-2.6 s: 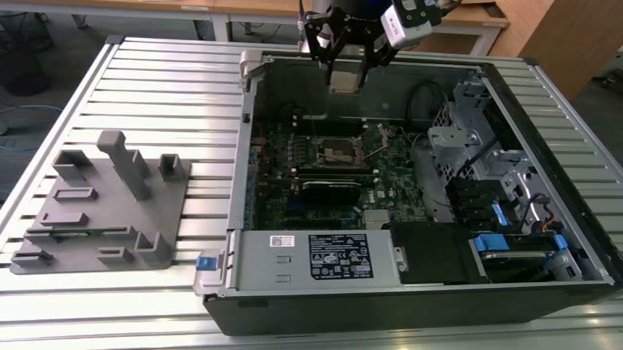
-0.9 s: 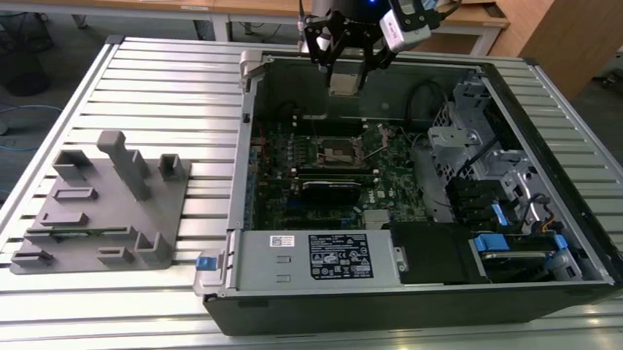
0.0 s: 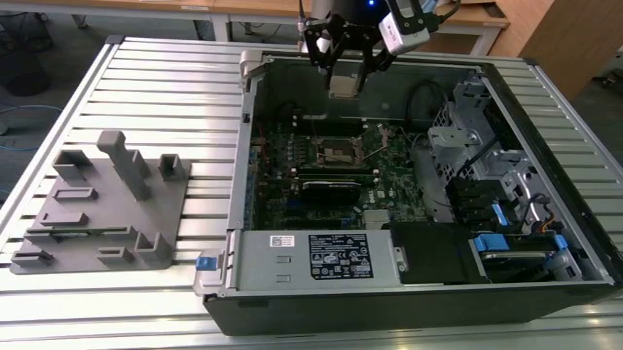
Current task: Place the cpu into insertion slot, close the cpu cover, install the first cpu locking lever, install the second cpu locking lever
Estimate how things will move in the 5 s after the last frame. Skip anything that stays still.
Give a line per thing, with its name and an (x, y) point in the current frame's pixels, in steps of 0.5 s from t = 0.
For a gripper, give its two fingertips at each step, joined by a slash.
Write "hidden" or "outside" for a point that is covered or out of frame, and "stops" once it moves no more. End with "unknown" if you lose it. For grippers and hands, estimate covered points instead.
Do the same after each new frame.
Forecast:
square silver CPU: (343, 87) (343, 87) (343, 88) (342, 90) (342, 91) (342, 92) (341, 94) (341, 97) (340, 101) stops
gripper: (354, 102)/(327, 101) (353, 102)/(327, 101) (353, 102)/(327, 102) (353, 102)/(327, 102) (353, 103)/(327, 102) (353, 105)/(327, 104) (352, 107)/(327, 107) (352, 110)/(326, 110) (351, 114)/(326, 113) stops

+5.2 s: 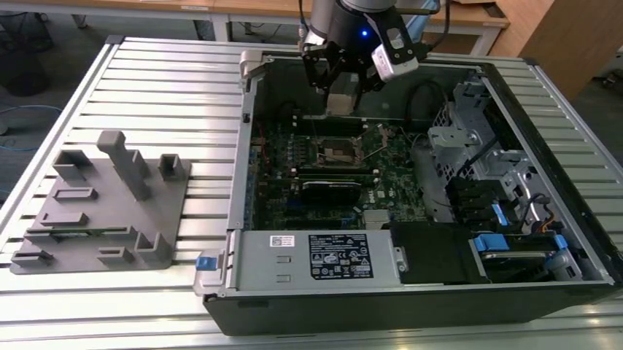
square silver CPU: (340, 105) (340, 106) (340, 108) (339, 112) (339, 115) (339, 119) (339, 122) stops
gripper: (350, 118)/(325, 117) (350, 118)/(325, 117) (350, 120)/(325, 120) (350, 123)/(325, 123) (350, 126)/(325, 126) (349, 129)/(325, 128) (349, 131)/(325, 131) stops

